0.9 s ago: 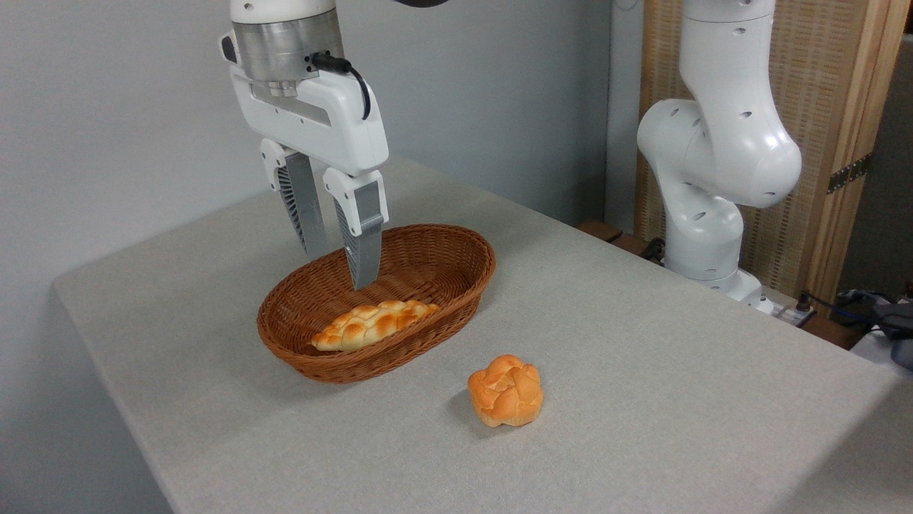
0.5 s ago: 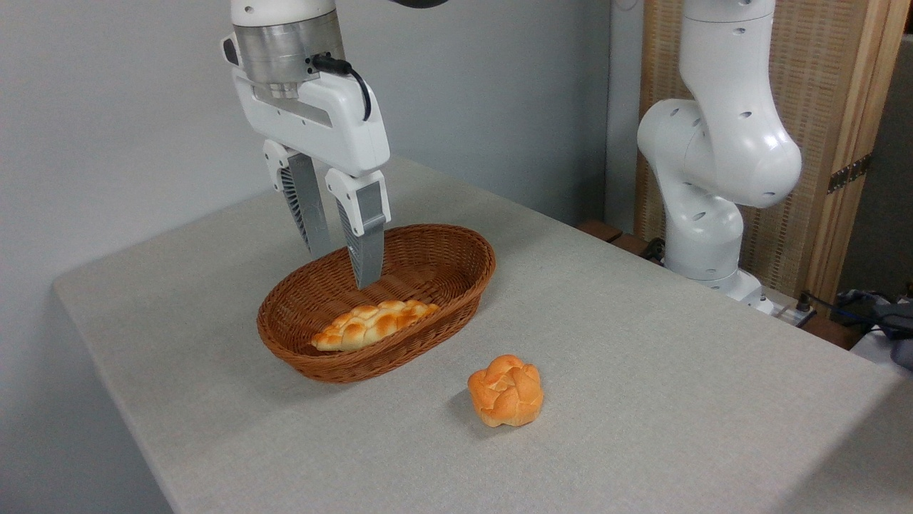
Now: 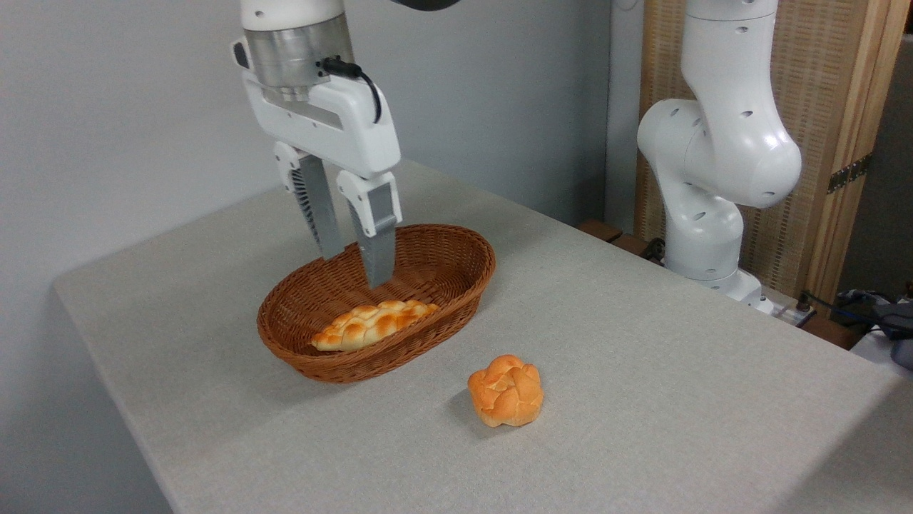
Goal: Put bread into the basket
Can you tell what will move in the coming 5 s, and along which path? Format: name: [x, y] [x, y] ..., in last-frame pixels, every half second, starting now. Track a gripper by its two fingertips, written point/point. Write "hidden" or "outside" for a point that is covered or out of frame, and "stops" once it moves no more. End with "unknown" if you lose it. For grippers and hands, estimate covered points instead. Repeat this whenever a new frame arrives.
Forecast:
round orange knotted bread roll: [505, 391] [505, 391] [505, 391] [505, 391] [505, 392] [506, 393] [511, 381] [466, 318] [408, 261] [390, 267] [387, 277]
white gripper with gray fingers: [381, 286]/[332, 257] [450, 317]/[433, 280] [491, 363]/[494, 319] [510, 411]/[522, 359] [506, 425]/[521, 372] [507, 423]/[521, 376] [513, 405]/[525, 365] [471, 336]/[475, 302] [416, 276]/[412, 247] [390, 273]/[382, 243] [366, 263]/[348, 230]

